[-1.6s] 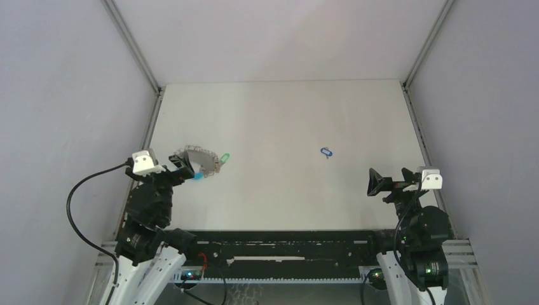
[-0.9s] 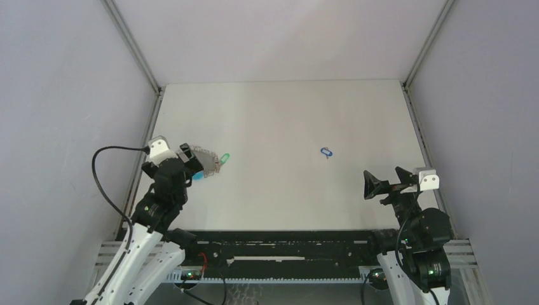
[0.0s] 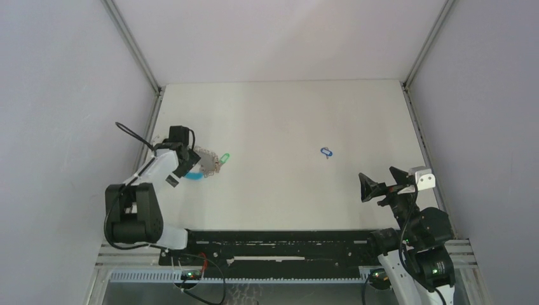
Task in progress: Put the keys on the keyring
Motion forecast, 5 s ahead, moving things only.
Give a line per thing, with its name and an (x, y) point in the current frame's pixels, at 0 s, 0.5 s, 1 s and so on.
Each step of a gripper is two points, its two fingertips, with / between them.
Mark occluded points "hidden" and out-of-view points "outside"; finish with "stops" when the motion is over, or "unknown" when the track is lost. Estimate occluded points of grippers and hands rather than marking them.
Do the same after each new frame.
large metal keyring with blue handle and tagged keys: (199, 162) (202, 161) (211, 162) (232, 169) (247, 175) (254, 174) (255, 173) (257, 173) (267, 174) (278, 174) (281, 174)
robot's left gripper: (176, 183)/(191, 166) (189, 178)/(195, 170) (196, 175)/(199, 171) (215, 173)/(219, 171) (234, 170)/(237, 169) (228, 171)/(242, 169) (228, 176)/(241, 169) (240, 171)/(248, 164) (250, 177)/(255, 172) (263, 177)/(266, 172) (268, 177)/(271, 173)
robot's right gripper: (361, 173)/(390, 167) (361, 173)/(390, 167) (361, 173)/(389, 167) (354, 174)/(381, 165) (327, 174)/(347, 166) (313, 178)/(333, 170) (306, 183)/(326, 174) (305, 184)/(325, 174) (303, 186)/(323, 176) (302, 187)/(322, 177) (297, 187)/(317, 177)

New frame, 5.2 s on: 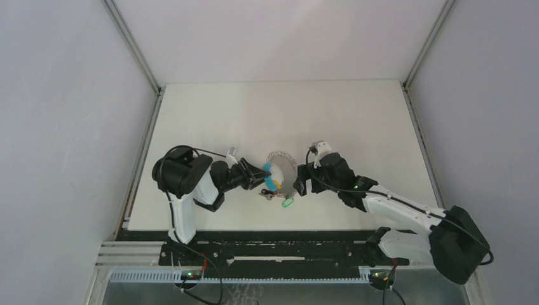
large metal keyring with blue handle and tagged keys: (281, 174) (282, 174) (280, 174) (279, 171) (271, 158) (264, 144) (260, 138) (256, 134) stops
robot's left gripper: (268, 177)/(271, 173) (269, 175)/(272, 172) (270, 175)/(272, 172) (272, 169)/(272, 169) (267, 159)/(267, 159) (255, 142)/(255, 142) (253, 137)/(253, 137) (248, 134)/(248, 134) stops
robot's right gripper: (295, 184)/(314, 177) (293, 176)/(305, 175) (287, 179)/(294, 179) (285, 175)/(294, 174) (296, 165)/(311, 159) (307, 161)/(327, 145) (302, 159)/(321, 141) (281, 168)/(287, 155) (268, 164)/(271, 159) (266, 163)/(267, 159) (267, 159)/(269, 156)

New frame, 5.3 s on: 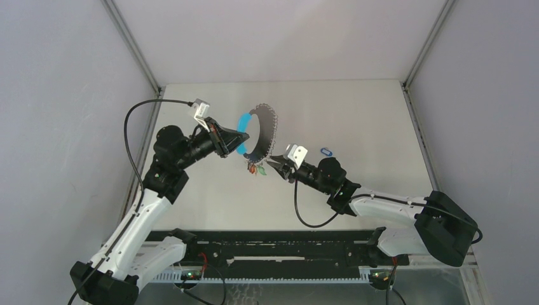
large metal keyring with blue handle and tagged keys: (258, 134) (258, 134) (258, 134) (258, 134) (258, 134) (258, 134) (259, 137) (260, 148) (265, 164) (272, 172) (278, 173)
robot's left gripper: (248, 134)/(248, 134) (248, 134)/(248, 134) (248, 134)/(248, 134) (248, 134)/(248, 134) (249, 134)/(249, 134) (249, 134)/(249, 134) (248, 134)/(248, 134) (251, 147)/(251, 147) (253, 167)/(258, 164) (249, 180)/(260, 175) (253, 170)/(266, 177)
robot's right gripper: (267, 161)/(269, 158) (267, 160)/(269, 158) (267, 160)/(267, 158) (266, 159)/(267, 157) (266, 159)/(268, 156) (267, 156)/(268, 155) (271, 157)/(271, 156) (276, 166)/(276, 165) (277, 171)/(278, 171) (278, 174)/(278, 174) (285, 175)/(285, 175)

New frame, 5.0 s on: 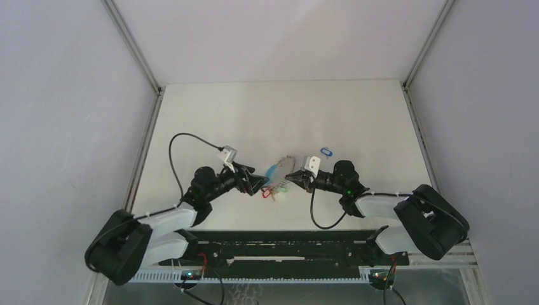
robot's left gripper: (255, 169)/(268, 178) (273, 168)/(279, 181) (282, 172)/(284, 179) (285, 174)/(286, 180) (286, 177)/(286, 181) (287, 180)/(287, 182) (288, 181)/(288, 181) (285, 177)/(285, 177) (279, 182)/(279, 182) stops

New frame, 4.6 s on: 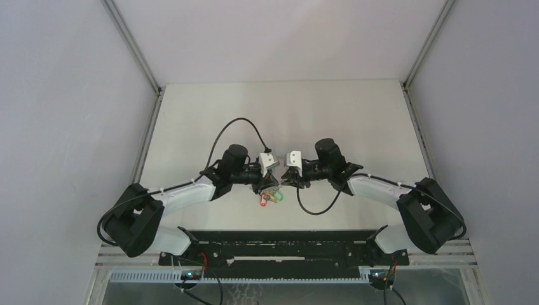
robot's left gripper: (279, 184)/(279, 184) (278, 185)/(278, 185) (278, 185)/(278, 185) (279, 183)/(279, 183) (271, 169)/(275, 180) (280, 177)/(283, 184) (271, 168)/(276, 178) (274, 172)/(276, 179) (277, 171)/(278, 176) (279, 174)/(279, 176) (278, 177)/(278, 177)
robot's right gripper: (281, 183)/(281, 178) (280, 184)/(279, 181) (279, 184)/(279, 181) (279, 183)/(279, 182) (281, 175)/(281, 175) (279, 171)/(279, 171) (279, 173)/(279, 172) (279, 174)/(279, 173) stops

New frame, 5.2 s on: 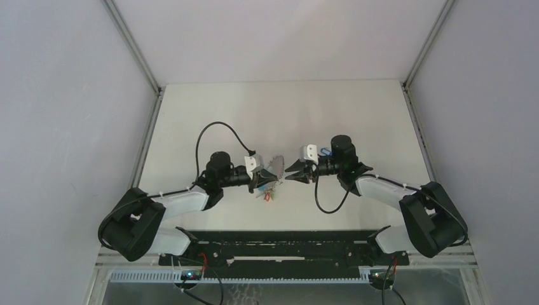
large metal keyring with blue handle and tagged keys: (271, 175) (271, 175) (270, 175) (270, 175) (270, 175) (271, 174) (271, 175) (271, 175) (267, 171) (263, 168) (261, 167)
robot's left gripper: (277, 178)/(277, 178) (278, 176)/(278, 176) (278, 178)/(278, 178) (277, 173)/(278, 177) (277, 171)/(278, 174) (277, 170)/(278, 173) (276, 172)/(277, 175) (278, 173)/(278, 175) (278, 174)/(278, 174) (270, 169)/(270, 169) (266, 169)/(266, 169)
robot's right gripper: (285, 176)/(285, 170) (280, 179)/(280, 174) (279, 177)/(279, 176) (278, 175)/(278, 175) (278, 174)/(278, 173) (279, 174)/(278, 173) (279, 174)/(279, 173) (279, 174)/(279, 173) (279, 173)/(279, 172) (292, 165)/(296, 158) (320, 138)/(331, 136)

